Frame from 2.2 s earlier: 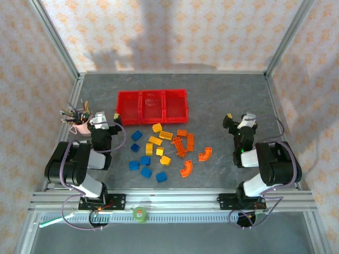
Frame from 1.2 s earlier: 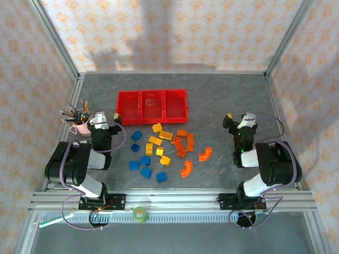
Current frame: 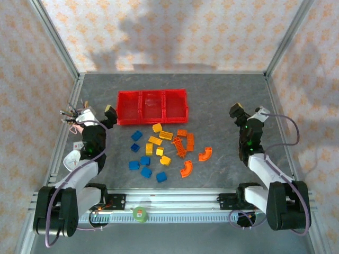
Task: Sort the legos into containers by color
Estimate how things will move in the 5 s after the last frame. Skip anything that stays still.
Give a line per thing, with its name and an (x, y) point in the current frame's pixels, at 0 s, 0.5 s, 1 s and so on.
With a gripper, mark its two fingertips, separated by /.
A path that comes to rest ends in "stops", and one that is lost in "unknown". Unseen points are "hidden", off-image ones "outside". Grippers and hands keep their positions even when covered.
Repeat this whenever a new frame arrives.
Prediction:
robot's left gripper: (88, 114)/(105, 105) (99, 122)/(112, 112) (120, 132)/(135, 125) (124, 135)/(141, 130) (125, 136)/(141, 131) (126, 135)/(140, 129) (129, 134)/(139, 129) (129, 130)/(137, 126) (122, 111)/(130, 107) (123, 105)/(133, 100) (120, 108)/(133, 101)
robot's right gripper: (239, 104)/(254, 115) (219, 112)/(232, 121) (191, 128)/(207, 131) (173, 139)/(189, 138) (171, 137)/(188, 137) (172, 138)/(188, 137) (172, 138)/(188, 137) (170, 135)/(187, 135) (167, 124)/(184, 124) (166, 122)/(183, 123) (167, 125)/(185, 125)

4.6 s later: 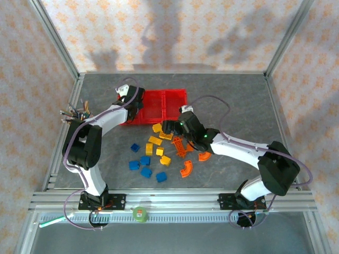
small dark blue lego brick: (135, 148) (135, 148) hidden hidden hidden hidden hidden hidden hidden hidden (131, 103)
robot's left gripper: (123, 104)/(133, 99) (121, 111)/(135, 105) (125, 142)/(141, 137) (128, 147)/(140, 142) (133, 143)/(141, 140) (133, 140)/(138, 139) (121, 115)/(126, 112) (123, 99)/(127, 97) (123, 96)/(132, 93) (123, 118)/(135, 114) (121, 150)/(133, 146)
robot's right gripper: (166, 122)/(183, 123) (167, 126)/(185, 126) (166, 141)/(183, 141) (167, 144)/(183, 144) (167, 142)/(184, 143) (167, 142)/(184, 142) (162, 128)/(179, 130) (162, 120)/(179, 122) (162, 119)/(179, 120) (161, 132)/(178, 131) (163, 147)/(180, 145)

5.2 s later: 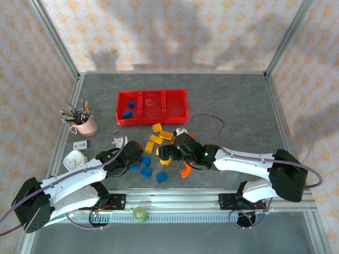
blue lego brick: (134, 165) hidden hidden hidden hidden hidden (132, 108) hidden hidden hidden (131, 107)
robot's left gripper: (124, 155)/(136, 151) (126, 161)/(138, 157) (130, 159)/(139, 156) (128, 160)/(135, 158) (124, 143)/(130, 140) (118, 111)/(124, 108) (119, 97)/(127, 92) (120, 102)/(131, 96) (136, 133)/(149, 130) (140, 149)/(155, 148) (142, 152)/(153, 152)
robot's right gripper: (161, 149)/(178, 148) (161, 149)/(179, 148) (161, 149)/(179, 148) (161, 149)/(179, 148) (160, 141)/(177, 141) (163, 123)/(180, 125) (164, 121)/(181, 123) (164, 120)/(181, 122) (170, 140)/(186, 141) (171, 149)/(188, 150) (171, 148)/(187, 149)

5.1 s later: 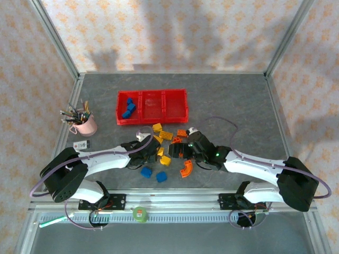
robot's left gripper: (143, 152)/(153, 151) (144, 150)/(150, 150) (134, 128)/(140, 127) (124, 106)/(129, 104) (122, 97)/(127, 95) (118, 94)/(127, 91) (126, 115)/(137, 112) (138, 147)/(150, 146) (138, 168)/(152, 167) (142, 170)/(153, 168) (144, 165)/(154, 162)
robot's right gripper: (171, 148)/(187, 149) (170, 147)/(186, 148) (167, 136)/(183, 138) (165, 125)/(181, 128) (163, 120)/(179, 122) (162, 119)/(178, 121) (168, 131)/(185, 132) (169, 152)/(185, 150) (169, 156)/(185, 154) stops

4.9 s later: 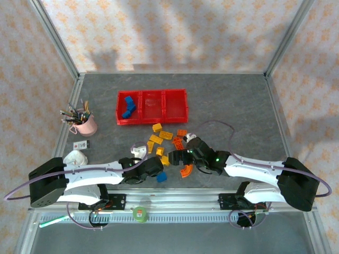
robot's left gripper: (144, 164)/(154, 162) (144, 166)/(152, 164) (142, 160)/(148, 158) (125, 122)/(131, 119) (120, 106)/(125, 104) (120, 102)/(127, 100) (118, 96)/(128, 93) (137, 125)/(148, 123) (153, 156)/(166, 157) (157, 166)/(171, 170) (159, 172)/(170, 176)
robot's right gripper: (170, 155)/(186, 153) (170, 154)/(186, 152) (169, 149)/(185, 148) (171, 131)/(187, 134) (169, 127)/(185, 130) (168, 125)/(184, 128) (167, 124)/(184, 127) (172, 136)/(188, 138) (181, 149)/(197, 150) (183, 152)/(199, 154) (183, 152)/(199, 154)

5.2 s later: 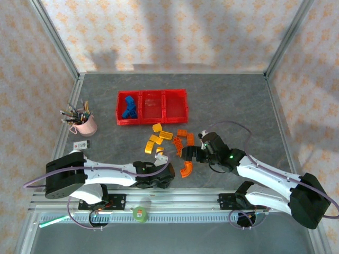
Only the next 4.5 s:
robot's left gripper: (159, 173)/(168, 175) (159, 172)/(165, 173) (150, 149)/(156, 149) (127, 115)/(132, 113) (121, 104)/(126, 102) (120, 102)/(129, 99) (126, 112)/(137, 109) (139, 136)/(151, 135) (140, 143)/(152, 143) (143, 144)/(150, 143)
robot's right gripper: (183, 152)/(198, 154) (183, 152)/(198, 154) (176, 142)/(191, 144) (169, 130)/(183, 133) (164, 127)/(179, 129) (164, 126)/(179, 128) (166, 128)/(181, 131) (171, 138)/(186, 140) stops

